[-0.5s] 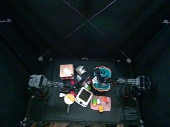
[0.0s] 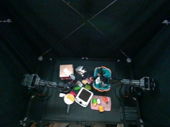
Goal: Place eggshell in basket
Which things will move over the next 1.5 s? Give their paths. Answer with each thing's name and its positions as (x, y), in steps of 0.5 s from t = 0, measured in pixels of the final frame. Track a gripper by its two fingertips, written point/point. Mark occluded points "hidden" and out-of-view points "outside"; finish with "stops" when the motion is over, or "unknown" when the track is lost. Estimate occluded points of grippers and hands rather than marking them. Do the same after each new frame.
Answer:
brown eggshell: (91, 79) (99, 75) (98, 77) (98, 78)
left gripper: (82, 86)/(70, 75) (72, 88)/(61, 78) (67, 88)/(57, 78) (65, 89)/(54, 79)
right gripper: (91, 80)/(92, 78) (100, 77)/(100, 75) (99, 78)/(100, 76) (98, 79)/(99, 76)

